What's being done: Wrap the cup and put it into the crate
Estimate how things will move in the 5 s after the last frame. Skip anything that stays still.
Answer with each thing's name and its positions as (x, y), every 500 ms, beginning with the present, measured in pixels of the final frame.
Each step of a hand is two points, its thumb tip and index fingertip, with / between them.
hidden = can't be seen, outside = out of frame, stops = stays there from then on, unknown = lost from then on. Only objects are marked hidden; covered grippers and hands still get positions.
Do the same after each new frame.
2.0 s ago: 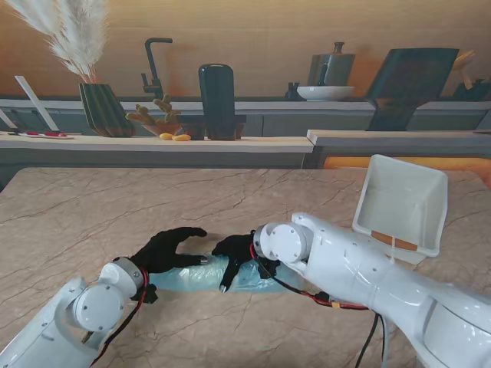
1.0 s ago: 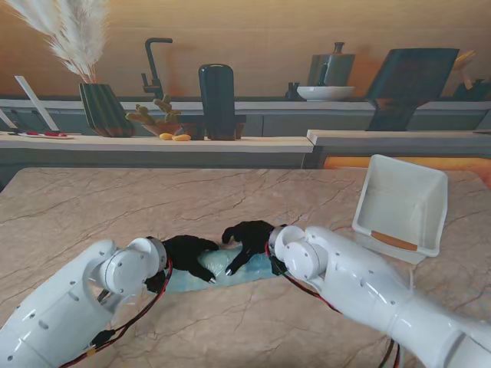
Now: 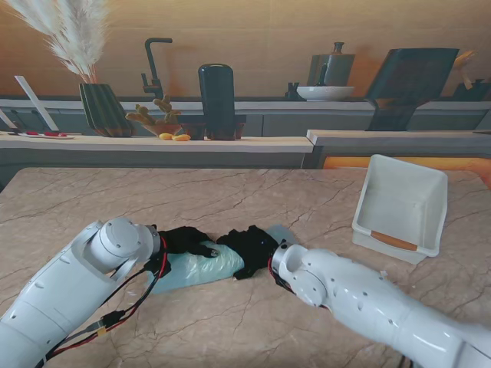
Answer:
cup in blue plastic wrap: (221, 260) (221, 263) (220, 266) (220, 264) (221, 260) (221, 256) (226, 255) (222, 258) (218, 262) (222, 259) (255, 230)
left hand: (216, 254)/(213, 241) (215, 268)/(218, 244) (214, 283)/(222, 246) (214, 279)/(221, 244) (215, 269)/(218, 241) (216, 260)/(216, 238) (217, 259)/(214, 236) (217, 260)/(211, 237) (213, 259)/(206, 237) (199, 250)/(193, 232) (191, 248)/(184, 222)
right hand: (234, 278)/(217, 242) (235, 278)/(217, 244) (235, 279)/(217, 245) (237, 272)/(222, 237) (238, 262)/(229, 225) (239, 252)/(236, 214) (228, 274)/(214, 235) (225, 275)/(209, 237) (221, 278)/(204, 240) (224, 282)/(211, 239) (255, 253)/(248, 207)

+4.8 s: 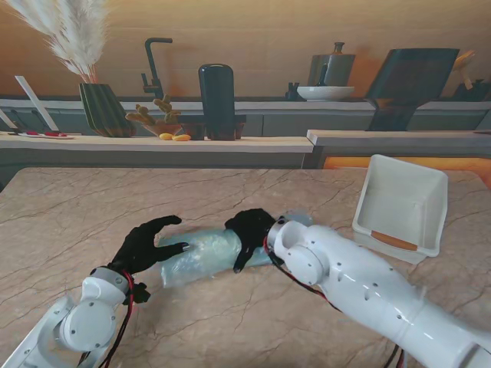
cup in blue plastic wrap: (232, 248) (295, 196) (359, 166) (378, 177) (398, 188) (404, 196) (403, 202) (403, 208) stops
left hand: (189, 247)/(181, 221) (196, 250)/(189, 225) (202, 242)/(197, 220) (206, 243)/(201, 223) (210, 244)/(206, 225) (212, 244)/(208, 227) (213, 244)/(210, 228) (213, 243)/(211, 227) (213, 240)/(211, 225) stops
right hand: (236, 271)/(226, 226) (288, 221)/(289, 173) (337, 186)/(353, 142) (354, 191)/(375, 154) (371, 197)/(398, 166) (375, 203)/(406, 176) (375, 209)/(405, 187) (381, 215)/(404, 198) (381, 214)/(400, 196) (378, 208)/(404, 184) (372, 206)/(400, 173)

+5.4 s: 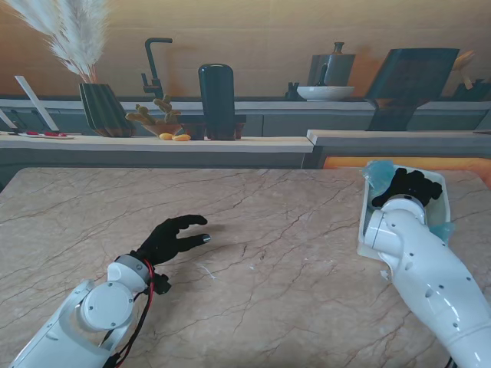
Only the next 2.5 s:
left hand: (209, 238)/(207, 222) (210, 238)/(207, 221) (211, 239)/(212, 218) (205, 253)/(211, 225) (203, 257)/(208, 227) (201, 261)/(206, 228)
right hand: (372, 203)/(400, 169) (343, 199)/(358, 167) (291, 214)/(297, 186) (267, 245)/(269, 214) (265, 253)/(267, 218) (263, 260)/(265, 222)

